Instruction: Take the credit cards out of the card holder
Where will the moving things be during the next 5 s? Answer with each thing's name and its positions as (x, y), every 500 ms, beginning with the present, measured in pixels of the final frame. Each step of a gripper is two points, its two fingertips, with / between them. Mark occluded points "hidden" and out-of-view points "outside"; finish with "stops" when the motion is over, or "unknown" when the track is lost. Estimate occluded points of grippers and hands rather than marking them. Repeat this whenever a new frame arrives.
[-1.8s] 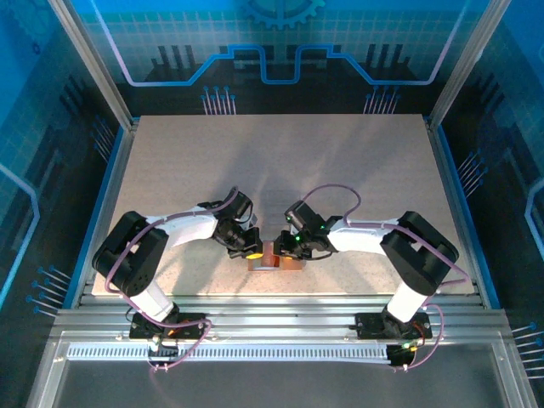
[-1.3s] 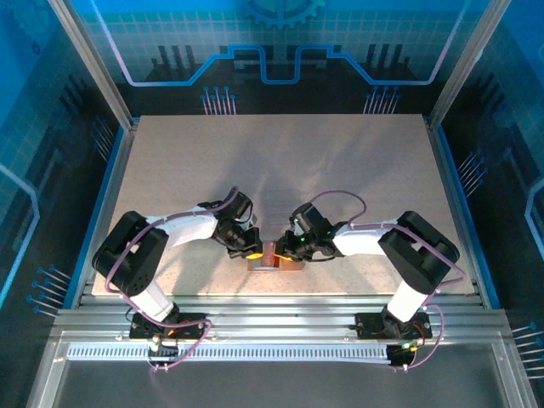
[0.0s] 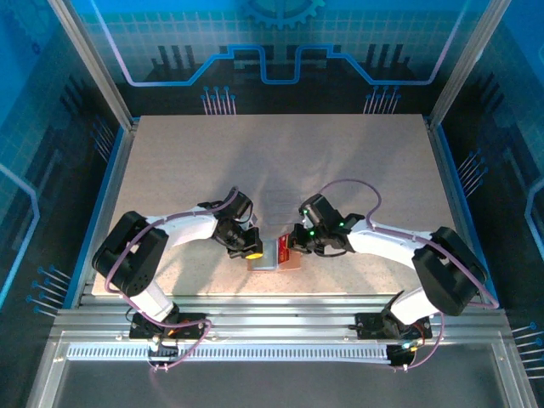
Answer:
red credit card: (283, 249) (285, 226) (284, 211) (283, 198) (284, 207) (284, 214) (284, 214) (285, 213) (285, 213) (285, 213) hidden
robot's left gripper: (260, 256)/(261, 255) (261, 245)/(264, 244) (246, 239)/(249, 237) (233, 235)/(237, 233) (232, 236)/(235, 233) (231, 237)/(235, 234) (232, 236)/(235, 234) (236, 237)/(239, 235) (248, 239)/(251, 238) (249, 241)/(251, 240) (245, 246)/(247, 245)
robot's right gripper: (289, 246)/(289, 246) (290, 224)/(290, 224) (288, 204)/(288, 204) (283, 197)/(283, 197) (284, 207)/(284, 207) (283, 213)/(283, 213) (285, 212)/(285, 207) (285, 202)/(286, 196) (275, 220)/(280, 216) (267, 243)/(270, 242) (255, 246)/(257, 246)

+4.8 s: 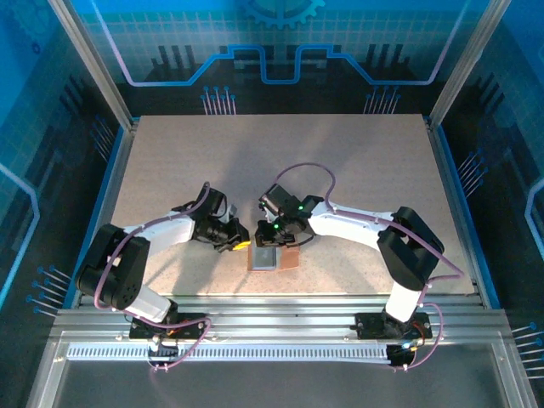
robot's left gripper: (247, 244)/(250, 242) (248, 246)/(249, 245) (250, 252)/(251, 252) (250, 253)/(250, 253) (250, 253)/(250, 253) (252, 250)/(253, 250) (260, 250)/(260, 249) stops
robot's right gripper: (259, 244)/(262, 244) (256, 250)/(258, 250) (258, 253)/(260, 253) (256, 257)/(259, 257) (260, 257)/(263, 257) (265, 259)/(267, 259) (265, 259)/(267, 259) (267, 257)/(274, 257) (269, 252)/(282, 251) (280, 251)/(293, 249) (286, 246)/(298, 244)

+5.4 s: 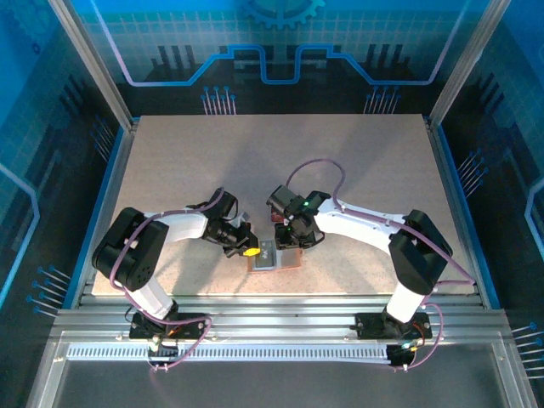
robot's right gripper: (283, 246)/(292, 245) (301, 248)/(309, 247) (314, 250)/(316, 250) (313, 250)/(315, 250) (303, 242)/(305, 241) (283, 239)/(285, 239) (271, 247)/(275, 248) stops

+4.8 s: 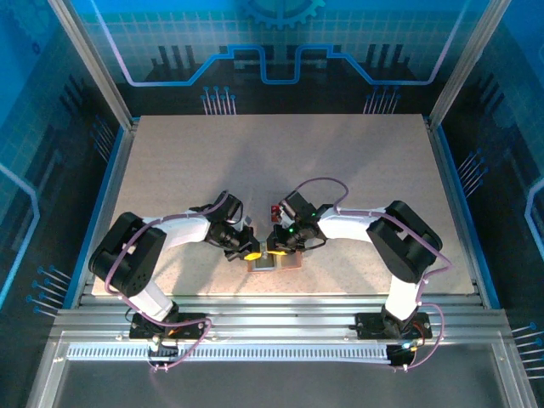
black credit card: (264, 253) (270, 253) (270, 253) (270, 253) (270, 253) (269, 253) (274, 253) (279, 252) stops
robot's right gripper: (269, 251)/(273, 252) (274, 250)/(279, 251) (274, 248)/(279, 249) (276, 251)/(281, 252) (276, 252)/(280, 253) (274, 250)/(278, 252) (277, 250)/(279, 251) (287, 249)/(287, 249) (292, 248)/(292, 248) (286, 247)/(288, 248) (286, 249)/(288, 250)

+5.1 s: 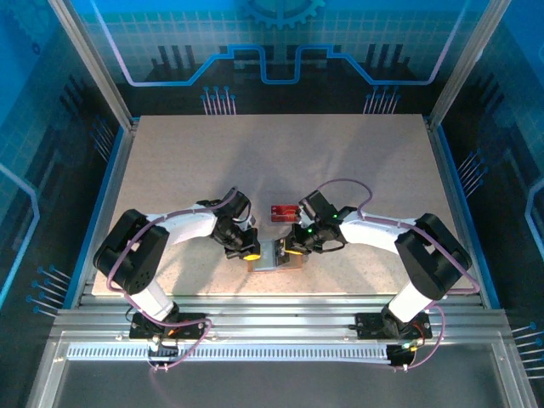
black credit card: (282, 252) (285, 252) (285, 232) (290, 218) (287, 201) (285, 194) (285, 197) (284, 201) stops
robot's left gripper: (258, 257)/(258, 257) (261, 248)/(263, 247) (262, 238)/(265, 237) (253, 242)/(257, 240) (247, 243)/(250, 241) stops
robot's right gripper: (287, 249)/(288, 250) (289, 249)/(290, 250) (290, 233)/(290, 233) (293, 217)/(293, 217) (288, 201)/(288, 201) (285, 191)/(285, 191) (286, 195)/(286, 195) (286, 200)/(286, 197) (287, 193)/(287, 190) (289, 207)/(290, 192) (286, 202)/(288, 186)

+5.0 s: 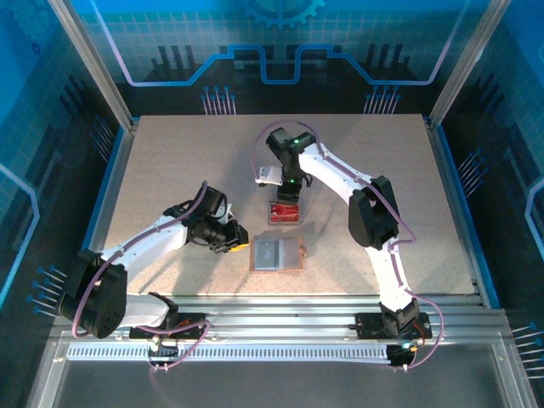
robot's left gripper: (244, 246)/(248, 244) (244, 245)/(248, 243) (244, 244)/(248, 242) (244, 244)/(248, 242) (244, 244)/(248, 242) (245, 244)/(249, 242) (248, 247)/(252, 245) (252, 250)/(253, 249) (253, 256)/(253, 256) stops
robot's right gripper: (286, 202)/(288, 186) (286, 197)/(288, 181) (285, 191)/(288, 175) (284, 190)/(287, 174) (285, 193)/(287, 177) (285, 194)/(287, 177) (276, 201)/(282, 186) (270, 214)/(280, 210) (261, 237)/(265, 237) (259, 252)/(261, 252) (262, 256)/(264, 256)

